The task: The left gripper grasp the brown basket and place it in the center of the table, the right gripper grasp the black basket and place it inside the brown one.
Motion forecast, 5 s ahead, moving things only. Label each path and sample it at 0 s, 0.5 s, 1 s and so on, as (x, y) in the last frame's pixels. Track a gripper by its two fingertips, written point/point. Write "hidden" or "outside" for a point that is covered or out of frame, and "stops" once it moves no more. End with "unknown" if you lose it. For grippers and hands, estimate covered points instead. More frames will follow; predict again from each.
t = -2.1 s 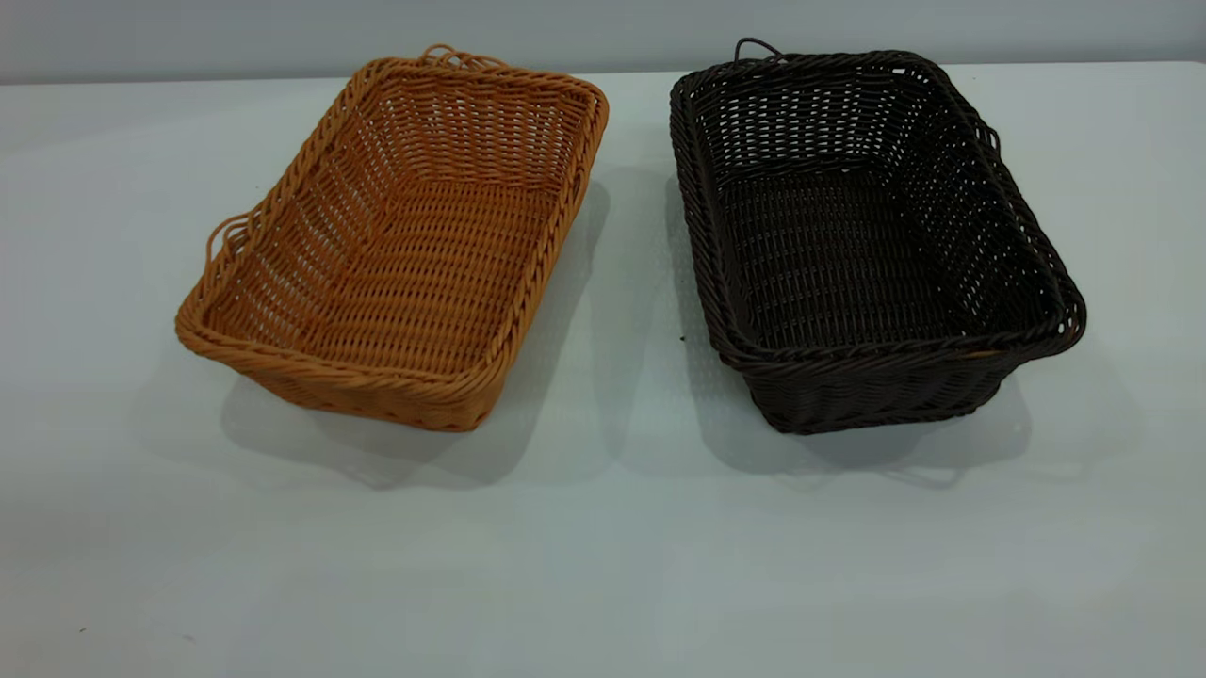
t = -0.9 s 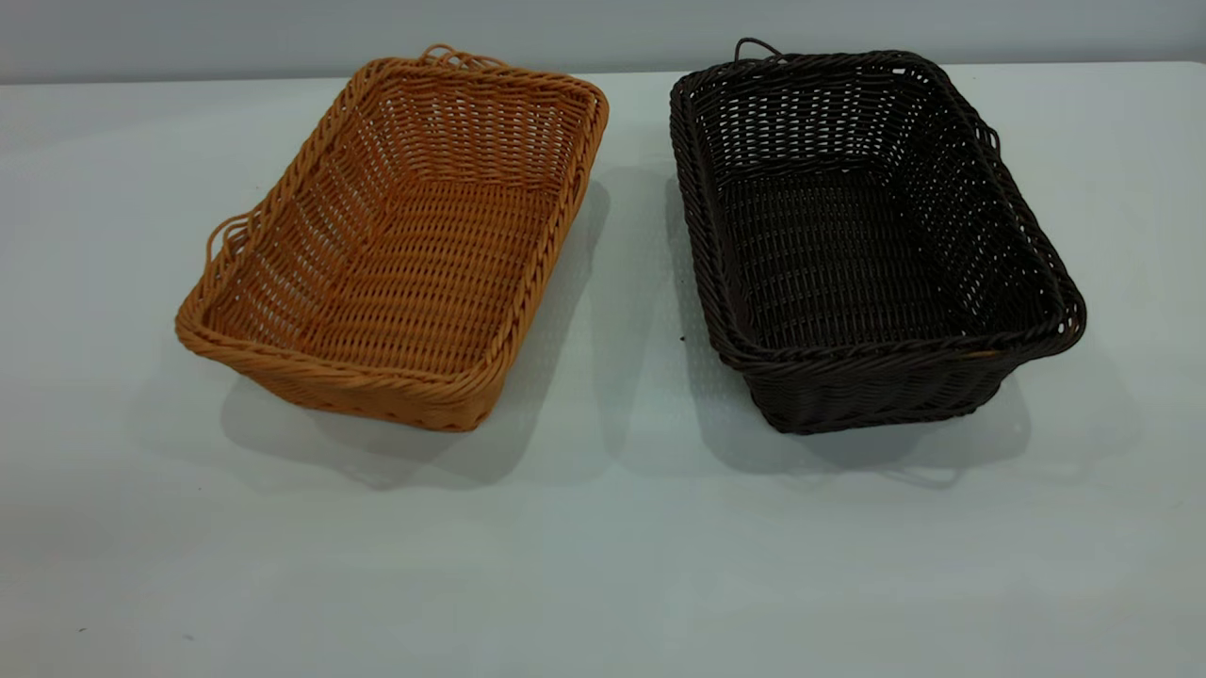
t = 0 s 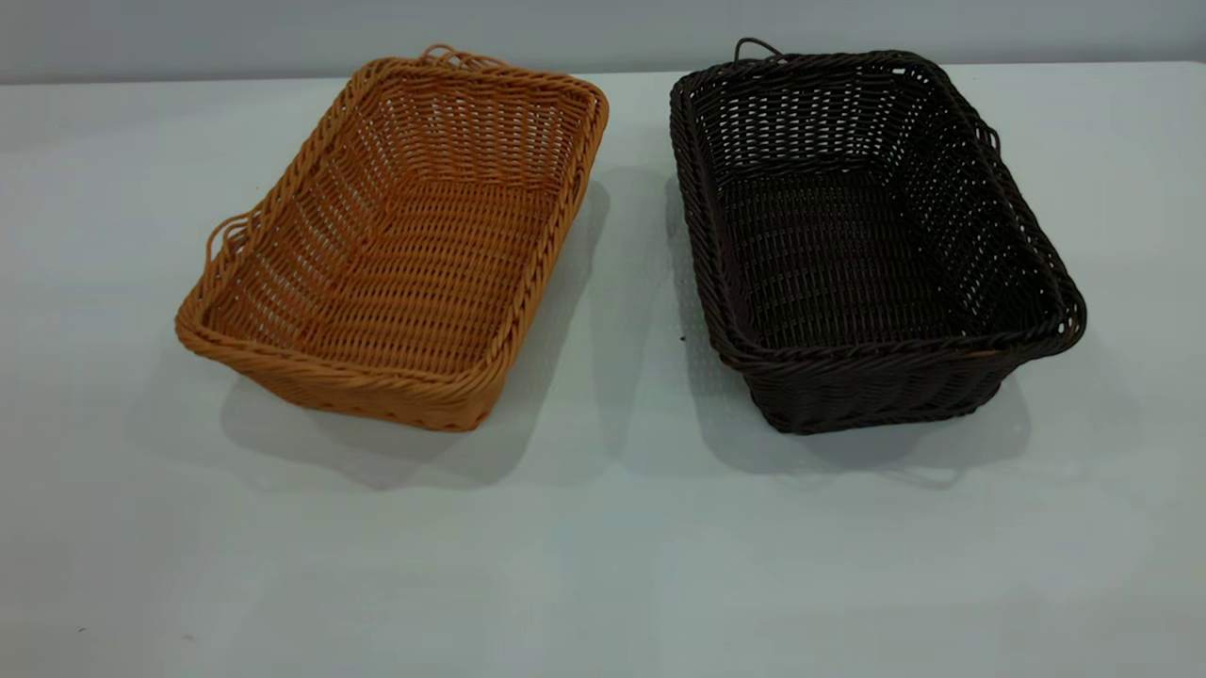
brown wicker basket: (403, 247) (403, 247) (403, 247) (403, 247) (403, 247) (405, 247) (414, 248) (445, 260) (520, 295) (563, 306) (581, 289)
black wicker basket: (863, 241) (863, 241) (863, 241) (864, 241) (867, 241) (867, 240) (875, 199) (916, 16) (927, 18) (940, 17) (947, 13)
robot's left gripper: outside outside outside outside (153, 87)/(232, 94) (296, 237)/(359, 242) (328, 254)/(337, 255) (395, 226)/(400, 231) (553, 229)/(553, 238) (562, 212)/(563, 242) (566, 21)/(563, 92)
robot's right gripper: outside (977, 262)/(1074, 306) (775, 332)/(839, 427) (830, 354)/(868, 439) (866, 367)/(900, 451) (867, 368)/(899, 450) (882, 385)/(886, 397) (972, 80)/(978, 94) outside outside outside

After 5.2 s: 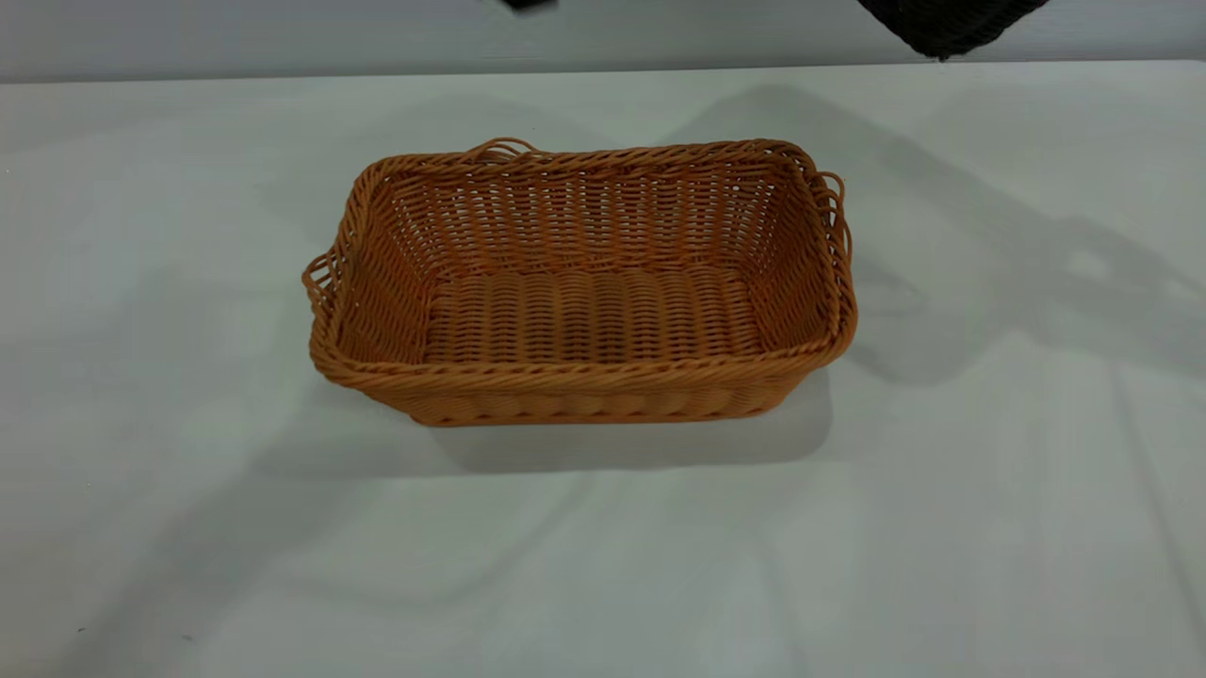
black wicker basket: (950, 11) (736, 76) (582, 185) (601, 228) stops
robot's right gripper: outside (880, 100)/(892, 109) (800, 204)/(812, 208) (800, 226)/(845, 237) outside outside outside outside outside outside outside

